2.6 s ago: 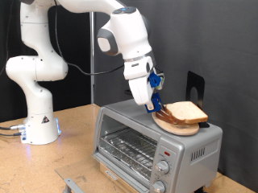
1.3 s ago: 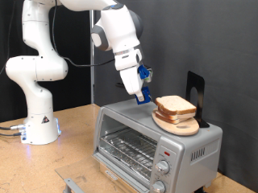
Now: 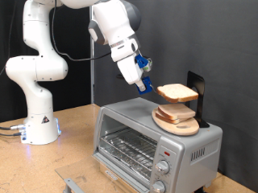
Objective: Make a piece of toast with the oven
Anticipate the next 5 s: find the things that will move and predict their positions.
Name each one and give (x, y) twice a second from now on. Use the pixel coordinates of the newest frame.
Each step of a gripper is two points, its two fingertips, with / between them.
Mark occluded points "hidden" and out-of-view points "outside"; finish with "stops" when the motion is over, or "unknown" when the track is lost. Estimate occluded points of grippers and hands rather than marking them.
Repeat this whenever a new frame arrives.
slice of white bread: (177, 93) (163, 92) (141, 96) (127, 97) (117, 101) (102, 144) (93, 180) (90, 190) stops
metal spatula with blue grip block: (148, 86) (133, 87) (110, 90) (95, 92) (86, 97) (75, 114) (73, 128) (72, 132) (66, 130) (51, 132) (30, 152)
gripper: (143, 89)/(145, 85) (128, 91)/(130, 87) (104, 95)/(106, 90) (89, 96)/(91, 91) (84, 100)/(86, 94) (67, 118)/(70, 112) (69, 137)/(71, 131) (70, 137)/(72, 131) (60, 135)/(63, 128) (46, 138)/(49, 130) (22, 156)/(28, 148)

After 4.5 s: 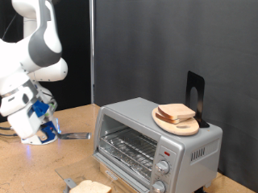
slice of white bread: (90, 189) (90, 189) (90, 189) (90, 189) (90, 189) (90, 189) (90, 189) (92, 189) (93, 188) (94, 188) (97, 187)
metal spatula with blue grip block: (51, 132) (30, 152) (13, 176) (6, 191) hidden hidden (24, 191) (28, 191) (32, 190) (36, 189) (41, 187)
gripper: (46, 138)/(49, 130) (22, 156)/(28, 148) (4, 183)/(11, 173) outside outside outside outside outside/(25, 191) outside/(27, 190) outside/(32, 189) outside/(35, 187)

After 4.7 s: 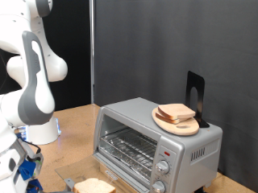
slice of white bread: (94, 188) (99, 187) (103, 186) (105, 185) (105, 184) (108, 184) (112, 183) (115, 182) (112, 181) (106, 170) (104, 163)
metal spatula with blue grip block: (37, 189) (43, 186) (49, 184) (55, 183) (63, 182) (70, 181) (75, 180) (78, 180) (74, 179) (67, 170) (65, 164)
gripper: outside/(33, 188) outside/(38, 186) outside/(45, 182) (49, 191)/(51, 180) (56, 190)/(59, 179) (64, 188)/(66, 178) (70, 188)/(72, 177) (75, 186)/(77, 177) (70, 186)/(72, 176) (64, 177)/(67, 168) (61, 171)/(63, 161)

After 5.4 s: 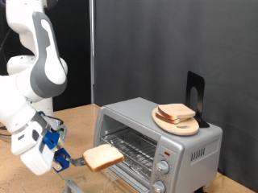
slice of white bread: (103, 158) (109, 155) (115, 152) (121, 147) (124, 144) (127, 145) (128, 145) stops
metal spatula with blue grip block: (64, 160) (72, 156) (79, 152) (87, 146) (93, 143) (96, 142) (95, 144) (89, 146) (82, 148) (84, 147) (88, 146)
gripper: (60, 167)/(62, 157) (65, 161)/(67, 152) (75, 158)/(76, 150) (85, 153)/(85, 145) (89, 147)/(88, 140) (92, 147)/(91, 141) (96, 146)/(94, 140) (83, 151)/(82, 145) (77, 154)/(77, 147) (79, 153)/(78, 146) (84, 151)/(83, 145)

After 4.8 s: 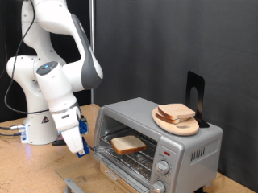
slice of white bread: (128, 145) (131, 144) (133, 144) (135, 143) stops
metal spatula with blue grip block: (86, 147) (92, 145) (86, 145) (80, 145) (74, 145) (67, 140) (71, 121) (74, 104) (81, 99) (104, 89) (122, 86)
gripper: (82, 152)/(81, 146) (87, 150)/(86, 144) (95, 146)/(94, 140) (91, 147)/(89, 142) (70, 151)/(69, 144) (62, 149)/(62, 142) (68, 127)/(68, 120) (71, 109)/(71, 102) (77, 107)/(76, 101) (101, 94)/(98, 89) (119, 90)/(116, 85)

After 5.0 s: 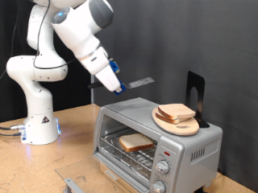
metal spatula with blue grip block: (122, 86) (133, 88) (137, 97) (139, 101) stops
gripper: (119, 90)/(116, 85) (131, 92)/(128, 88) (133, 101)/(131, 97) (135, 105)/(131, 96) (136, 105)/(131, 99) (136, 101)/(130, 98) (134, 91)/(128, 86) (131, 85)/(125, 79) (116, 83)/(112, 77) (111, 87)/(109, 80) (90, 92)/(101, 78)

